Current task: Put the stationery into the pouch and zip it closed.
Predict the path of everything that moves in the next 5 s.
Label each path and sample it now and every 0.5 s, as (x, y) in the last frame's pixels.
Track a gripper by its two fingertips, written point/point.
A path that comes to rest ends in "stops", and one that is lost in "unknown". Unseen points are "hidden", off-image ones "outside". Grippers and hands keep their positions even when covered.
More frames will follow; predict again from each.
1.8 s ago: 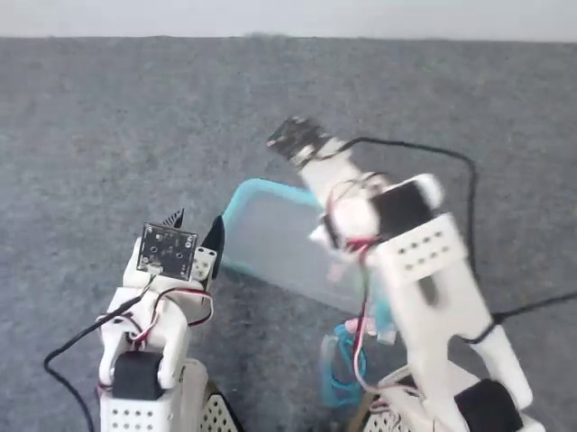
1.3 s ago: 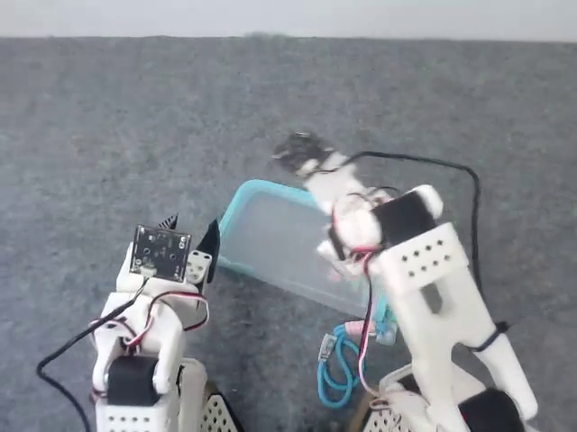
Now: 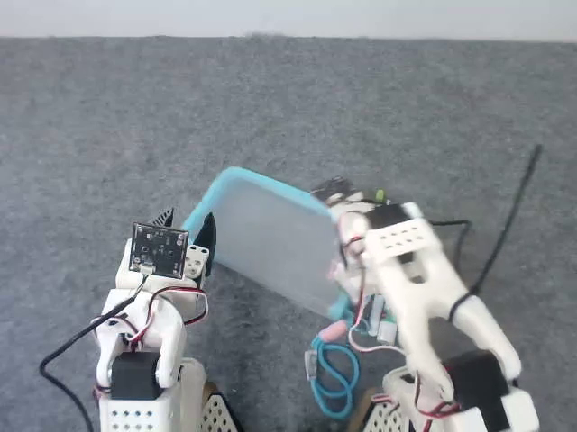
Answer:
translucent blue-edged zipper pouch: (270, 239) (247, 226) (249, 226) (220, 201) (212, 191) (212, 187) (212, 186) (214, 185) (219, 180) (222, 182) (221, 191)
left gripper: (173, 208)/(212, 212) (141, 212)/(180, 204) (138, 223)/(152, 219) (141, 226)/(149, 224) (143, 226)/(151, 225) (144, 226)/(152, 224) (144, 226)/(152, 224) (148, 224)/(164, 224) (157, 221)/(192, 224) (178, 217)/(230, 230) (202, 213)/(261, 238)
right gripper: (347, 286)/(370, 274) (311, 274)/(332, 261) (313, 292)/(336, 276) (286, 272)/(307, 259) (279, 286)/(301, 270) (279, 310)/(304, 291) (284, 306)/(303, 292) (294, 289)/(307, 280) (312, 264)/(321, 257) (316, 253)/(323, 246) (304, 261)/(311, 255)

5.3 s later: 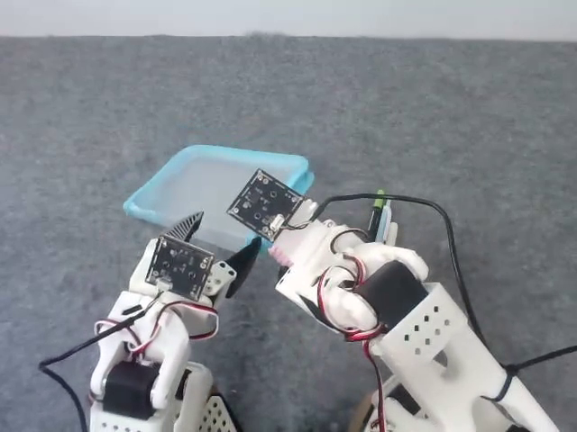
translucent blue-edged zipper pouch: (221, 194) (220, 185) (220, 175) (287, 184) (320, 185) (311, 182) (312, 186) (324, 202) (344, 222) (349, 225) (318, 214)
left gripper: (204, 212)/(261, 237) (192, 209)/(251, 230) (179, 207)/(240, 223) (186, 218)/(244, 233) (203, 223)/(259, 242) (216, 217)/(271, 242) (208, 213)/(263, 236) (212, 216)/(266, 240) (211, 216)/(265, 240) (234, 222)/(273, 258) (230, 220)/(244, 236)
right gripper: (299, 267)/(307, 261) (318, 257)/(325, 251) (337, 247)/(344, 241) (348, 251)/(356, 245) (337, 250)/(344, 244) (310, 247)/(318, 240) (313, 249)/(320, 242) (308, 261)/(314, 254) (295, 287)/(300, 279) (289, 307)/(293, 298) (304, 303)/(309, 295)

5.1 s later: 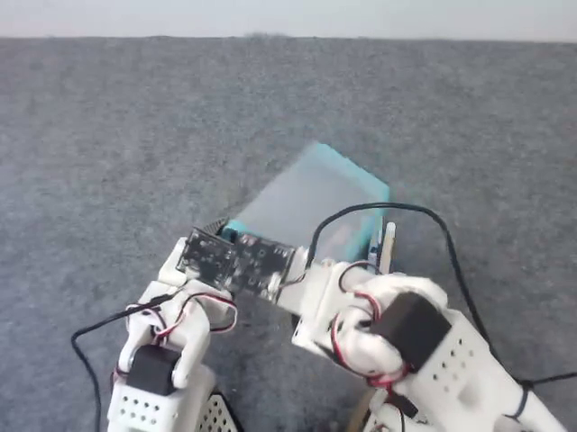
translucent blue-edged zipper pouch: (309, 211) (260, 189) (247, 187) (233, 185) (215, 180) (207, 178) (207, 178) (207, 177) (210, 176) (210, 176) (215, 174)
green and white glue stick: hidden hidden hidden (393, 309) (393, 309) (396, 305) (402, 298) (408, 254) (408, 274) hidden (395, 255)
left gripper: (227, 219)/(236, 229) (184, 210)/(195, 216) (173, 210)/(183, 216) (161, 210)/(172, 216) (148, 210)/(159, 215) (143, 211)/(154, 214) (143, 211)/(154, 214) (145, 212)/(156, 216) (150, 212)/(160, 215) (150, 212)/(160, 215) (156, 214)/(166, 217)
right gripper: (308, 301)/(314, 293) (334, 278)/(340, 271) (339, 272)/(346, 265) (349, 269)/(361, 261) (365, 270)/(388, 260) (380, 273)/(403, 265) (393, 279)/(410, 274) (399, 241)/(417, 239) (395, 264)/(422, 260) (394, 280)/(412, 276) (393, 269)/(410, 264)

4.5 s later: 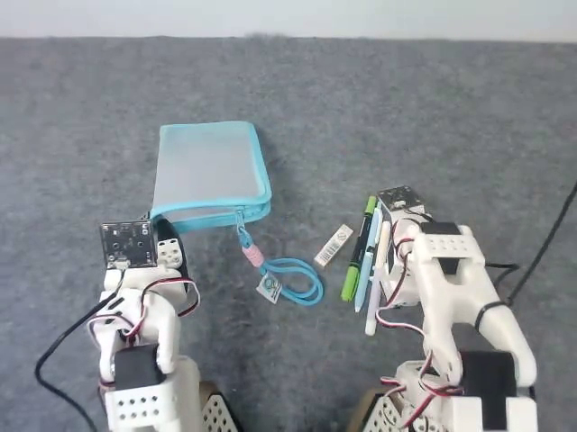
translucent blue-edged zipper pouch: (210, 176) (215, 174) (241, 172) (257, 173) (268, 174) (259, 172) (269, 175) (263, 176) stops
green and white glue stick: hidden (395, 255) (332, 258) (288, 258) hidden hidden (233, 149) (228, 146) stops
cream and white pen: (378, 278) (378, 278) (379, 278) (379, 278) (379, 278) (379, 278) (379, 278) (379, 278) (379, 278) (384, 279) (402, 271)
left gripper: (150, 212)/(160, 215) (156, 214)/(166, 217) (194, 213)/(204, 217) (208, 212)/(218, 218) (221, 214)/(231, 220) (228, 214)/(238, 222) (230, 215)/(239, 222) (210, 212)/(220, 219) (205, 212)/(215, 218) stops
right gripper: (394, 280)/(412, 276) (393, 269)/(410, 264) (338, 275)/(351, 265) (293, 274)/(305, 263) (280, 232)/(293, 223) (278, 208)/(296, 197) (291, 197)/(314, 184) (352, 232)/(376, 224) (369, 268)/(392, 262) (377, 277)/(392, 274) (397, 274)/(408, 271)

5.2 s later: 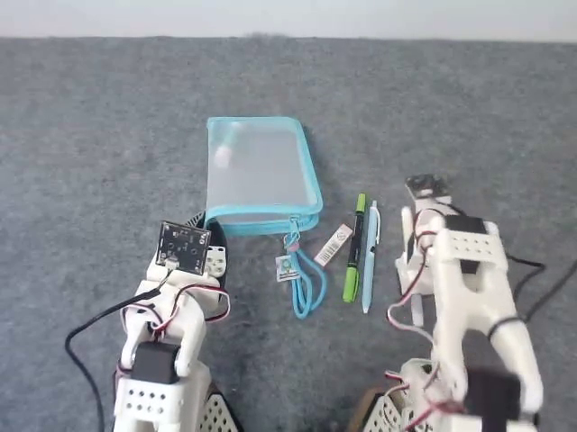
translucent blue-edged zipper pouch: (261, 176) (261, 176) (261, 176) (261, 176) (261, 176) (261, 176) (261, 176) (261, 176) (253, 174) (241, 170) (243, 172)
green and white glue stick: (227, 145) (227, 145) (227, 145) (227, 145) (227, 145) (227, 145) (227, 145) (227, 145) (215, 146) (198, 147) (202, 146)
cream and white pen: (412, 266) (418, 222) (409, 236) (408, 238) (409, 237) (387, 243) (332, 259) (300, 254) (292, 221) (269, 197) (244, 177)
right gripper: (408, 270)/(418, 268) (414, 236)/(425, 234) (402, 246)/(420, 243) (404, 256)/(420, 253) (408, 259)/(419, 256) (390, 262)/(400, 258) (345, 280)/(354, 273) (318, 276)/(326, 267) (305, 238)/(315, 229) (281, 212)/(295, 201) (273, 201)/(294, 187)

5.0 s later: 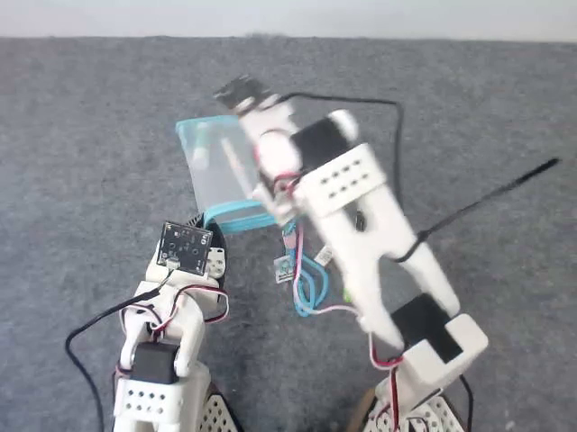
cream and white pen: (244, 177) (240, 170) (239, 167) (238, 160) stops
light blue pen: hidden (371, 257) (371, 257) hidden hidden (363, 258) (332, 261) (308, 259) (288, 240) (270, 211) (260, 202)
right gripper: (273, 201)/(294, 187) (349, 229)/(372, 218) (360, 266)/(383, 257) (360, 271)/(379, 264) (366, 270)/(380, 265) (361, 269)/(371, 265) (336, 274)/(344, 267) (314, 273)/(322, 265) (292, 251)/(301, 243) (268, 215)/(277, 207) (261, 193)/(277, 183)

